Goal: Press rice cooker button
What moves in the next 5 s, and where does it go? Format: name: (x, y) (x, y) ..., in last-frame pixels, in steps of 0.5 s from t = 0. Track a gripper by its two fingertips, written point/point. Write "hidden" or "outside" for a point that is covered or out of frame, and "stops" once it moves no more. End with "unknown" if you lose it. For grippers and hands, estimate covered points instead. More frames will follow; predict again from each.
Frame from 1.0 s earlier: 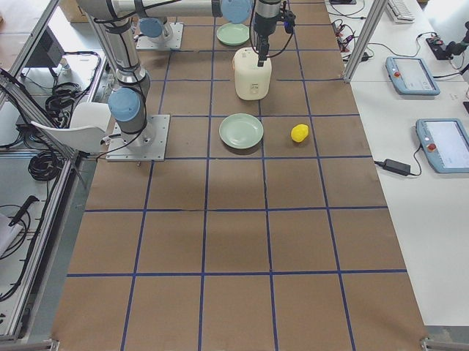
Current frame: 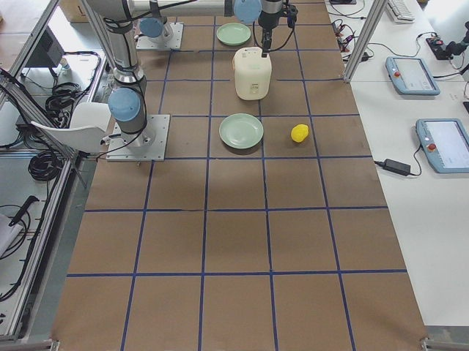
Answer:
robot's right gripper: (263, 43)/(264, 57) (259, 55)/(259, 56) (258, 64)/(258, 64) (259, 64)/(259, 64) (259, 64)/(259, 64) (258, 65)/(258, 65) (257, 66)/(257, 66) (256, 66)/(256, 66) (258, 59)/(258, 60) (256, 53)/(256, 54) (256, 62)/(256, 62)

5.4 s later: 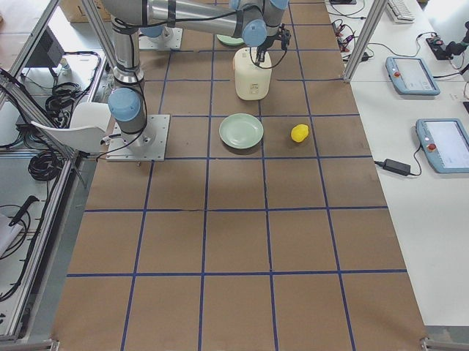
cream rice cooker: (252, 74) (252, 74) (252, 74) (252, 74) (252, 74) (252, 73) (252, 72) (252, 68) (252, 65) stops
robot's right gripper: (257, 64)/(257, 65) (257, 65)/(257, 66) (258, 66)/(258, 67) (258, 65)/(258, 66) (257, 65)/(257, 66) (256, 67)/(256, 67) (255, 59)/(254, 60) (266, 37)/(266, 44) (266, 37)/(270, 52) (260, 44)/(264, 59) (259, 49)/(263, 64)

